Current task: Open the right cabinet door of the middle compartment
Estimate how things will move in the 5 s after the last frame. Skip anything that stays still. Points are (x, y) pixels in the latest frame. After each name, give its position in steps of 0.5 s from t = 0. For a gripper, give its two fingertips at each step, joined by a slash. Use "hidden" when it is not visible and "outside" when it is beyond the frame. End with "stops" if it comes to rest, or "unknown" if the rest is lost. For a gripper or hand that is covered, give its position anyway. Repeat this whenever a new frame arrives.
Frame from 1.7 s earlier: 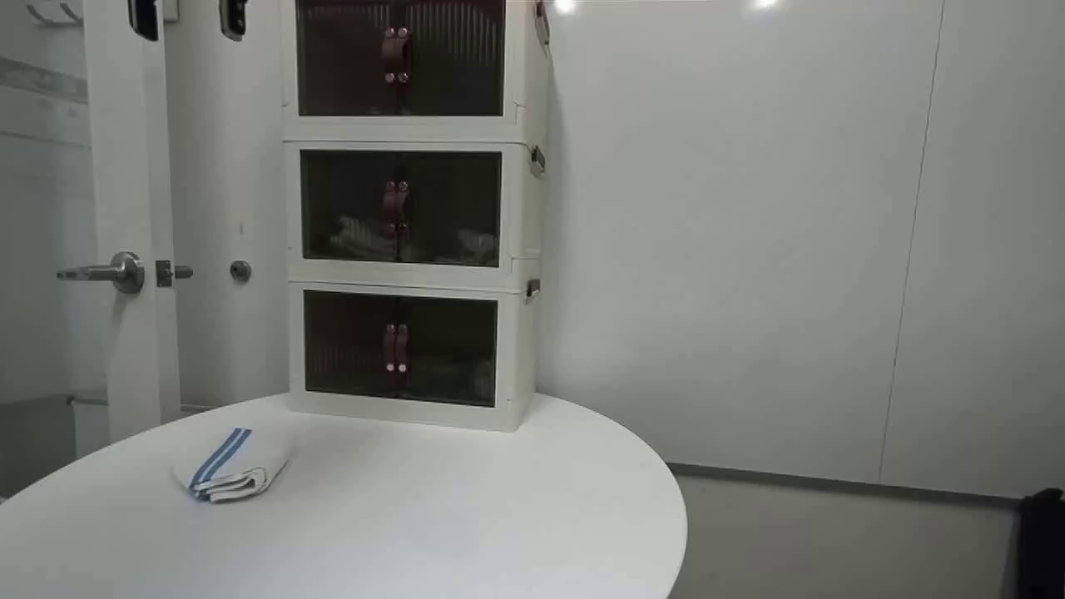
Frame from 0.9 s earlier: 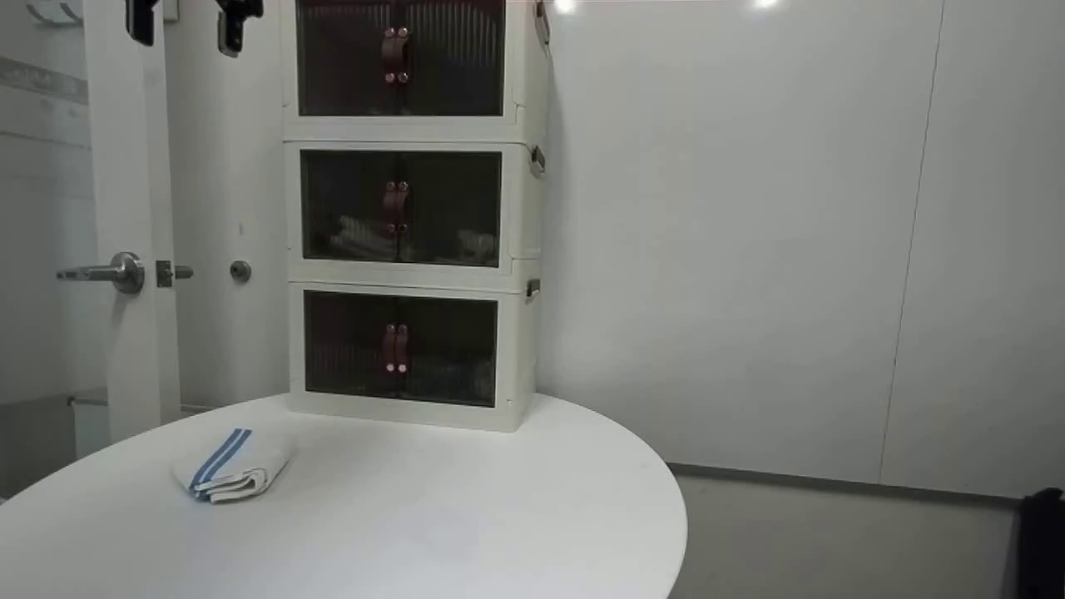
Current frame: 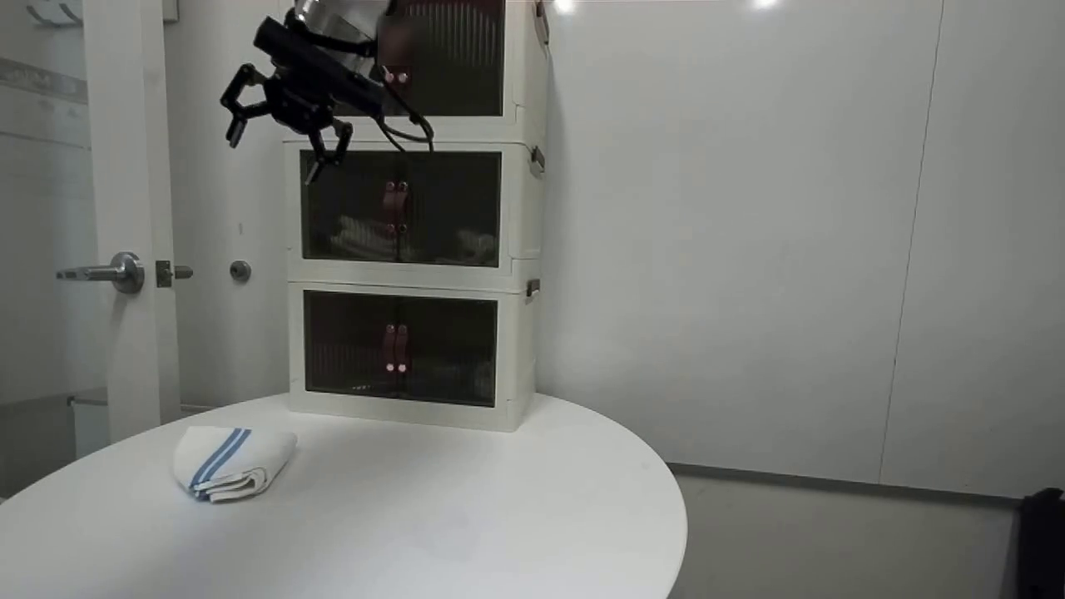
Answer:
gripper: (304, 184)/(236, 151) (332, 186)/(272, 155) (349, 192)/(292, 163) (365, 196)/(310, 169) (379, 199)/(327, 175) (388, 203)/(338, 183) (401, 206)/(352, 189) (402, 211)/(354, 196) (407, 214)/(359, 200) (406, 216)/(360, 203) (403, 215)/(382, 211)

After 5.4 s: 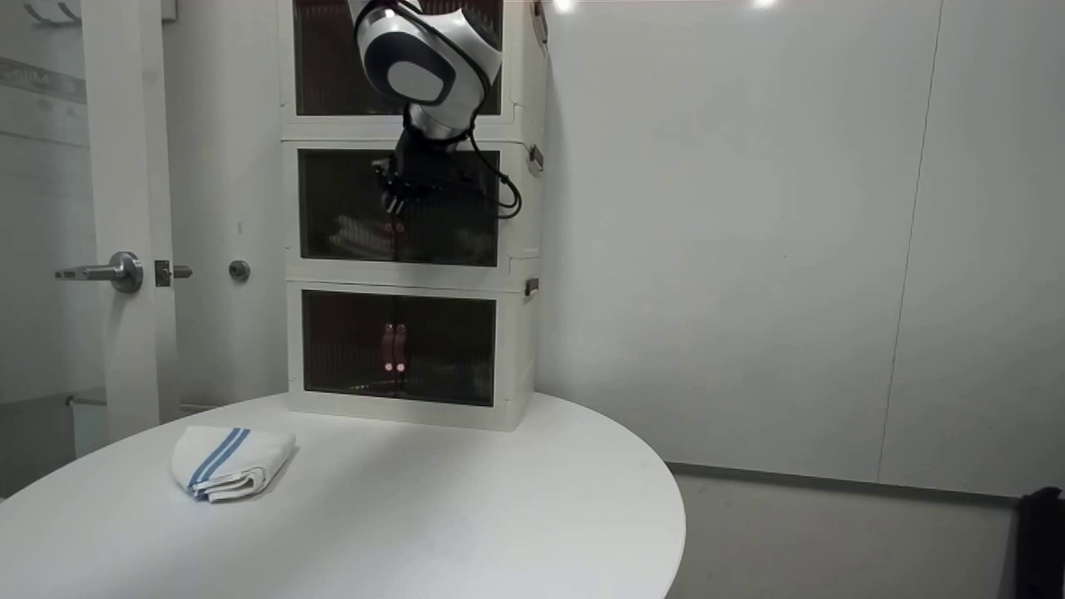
dark translucent cabinet door: (448, 208) (434, 207) (425, 205) (419, 204) stops
gripper: (393, 214)/(389, 213) (381, 214)/(376, 213) (369, 213)/(363, 212) (358, 212)/(352, 211) (353, 212)/(348, 210) (355, 209)/(334, 201) (362, 195)/(315, 168) (364, 186)/(313, 154) (363, 180)/(312, 148) (335, 118)/(283, 82) (310, 82)/(259, 42)

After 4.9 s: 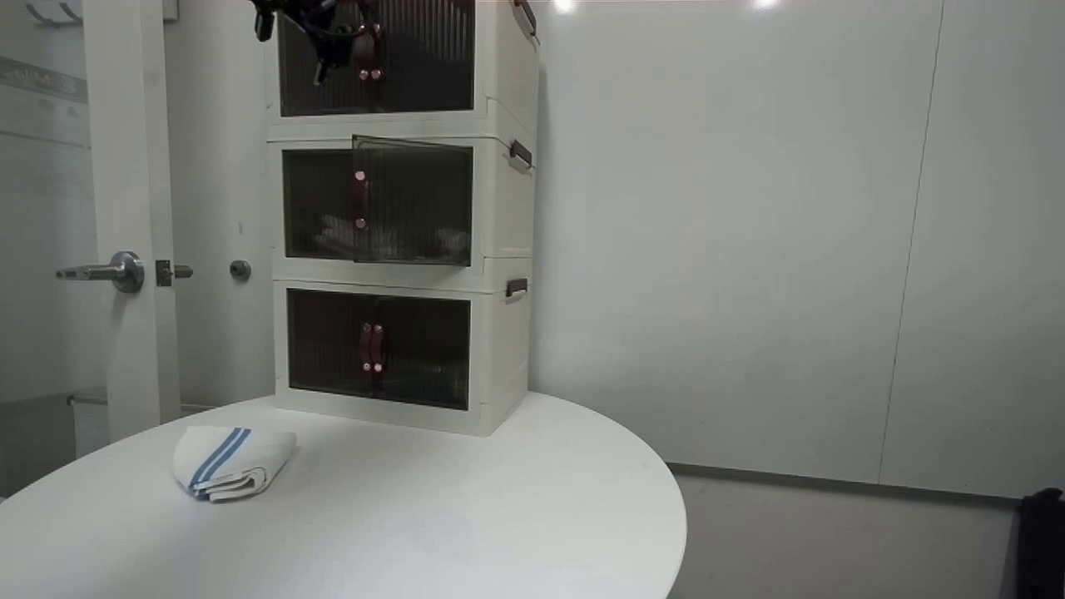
dark translucent cabinet door: (413, 201) (413, 201) (413, 201) (413, 201) (413, 201) (413, 201) (413, 201) (413, 201) (413, 199) (420, 198) (452, 197)
gripper: (316, 84)/(265, 45) (263, 42)/outside (268, 46)/(238, 16) (296, 94)/(279, 76) (307, 109)/(294, 102) (325, 132)/(308, 130) (363, 144)/(343, 141) (387, 158)/(366, 157) (402, 157)/(382, 157) (424, 147)/(403, 151) (473, 146)/(435, 157)

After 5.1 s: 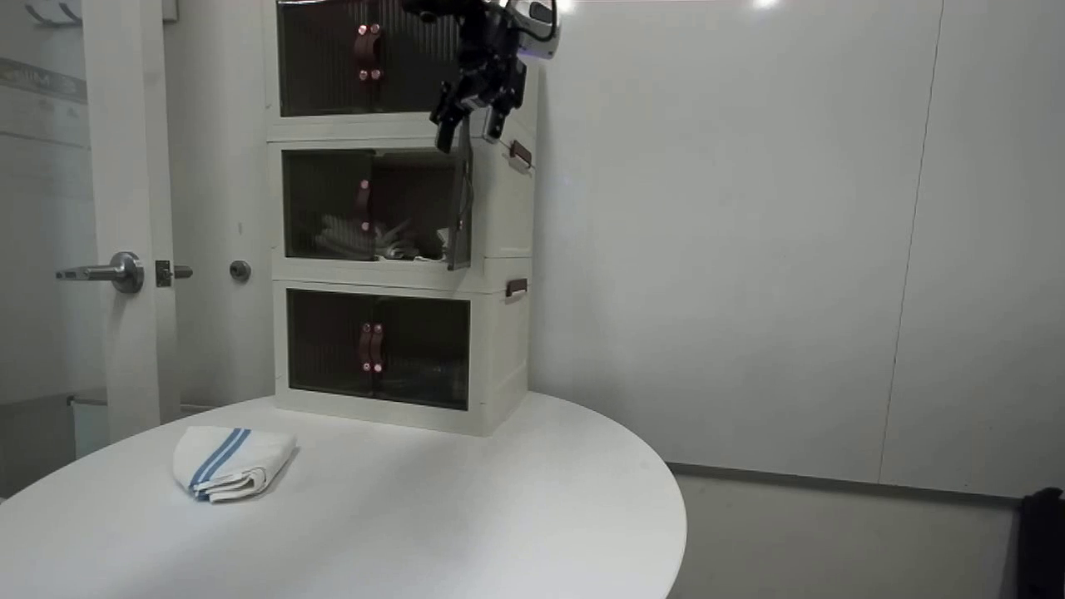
dark translucent cabinet door: (461, 196) (463, 196) (452, 196) (440, 196) stops
gripper: (490, 143)/(446, 156) (516, 131)/(458, 144) (464, 136)/(406, 135) (407, 99)/(354, 90) (366, 61)/(313, 50) (311, 100)/(252, 78) (321, 175)/(267, 155) (304, 202)/(248, 184) (212, 147)/(134, 123) (213, 126)/(136, 112) (191, 99)/(130, 100)

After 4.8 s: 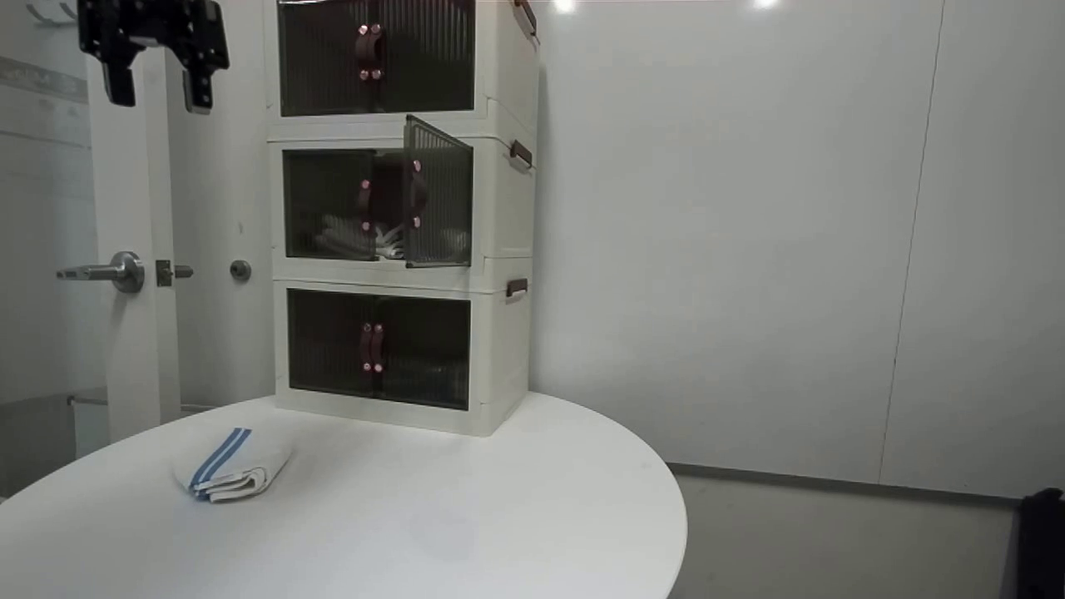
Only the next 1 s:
gripper: (199, 114)/(130, 108) (184, 90)/(125, 93) (185, 91)/(125, 94)

